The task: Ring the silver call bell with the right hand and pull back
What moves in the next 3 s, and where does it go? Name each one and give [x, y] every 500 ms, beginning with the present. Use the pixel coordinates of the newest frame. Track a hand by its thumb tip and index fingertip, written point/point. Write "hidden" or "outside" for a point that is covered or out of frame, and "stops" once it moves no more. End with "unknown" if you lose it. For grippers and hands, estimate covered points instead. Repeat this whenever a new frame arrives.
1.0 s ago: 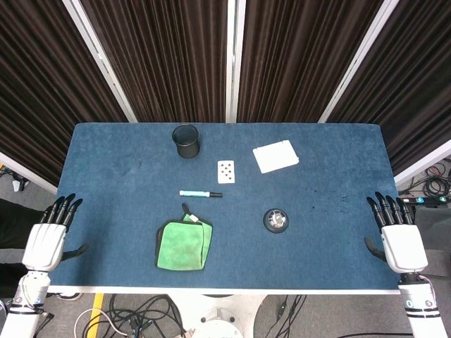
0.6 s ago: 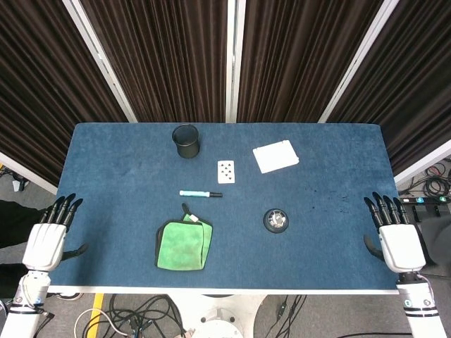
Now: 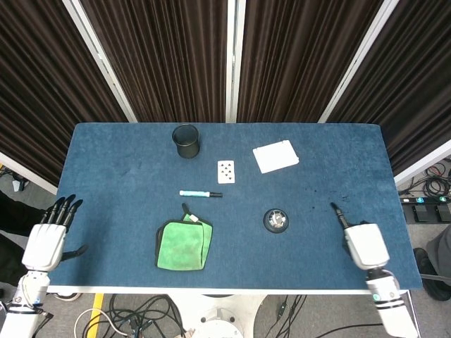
left robot hand: [87, 246]/[82, 201] [81, 246]/[76, 200] [76, 246]/[71, 200] [76, 246]/[69, 201] [77, 246]/[71, 201] [81, 246]/[76, 201] [90, 246]/[86, 201]
right robot hand: [346, 238]/[332, 204] [306, 239]/[288, 213] [296, 238]/[280, 214] [295, 239]/[279, 215] [300, 237]/[285, 211] [331, 229]/[321, 196] [374, 227]/[378, 187]

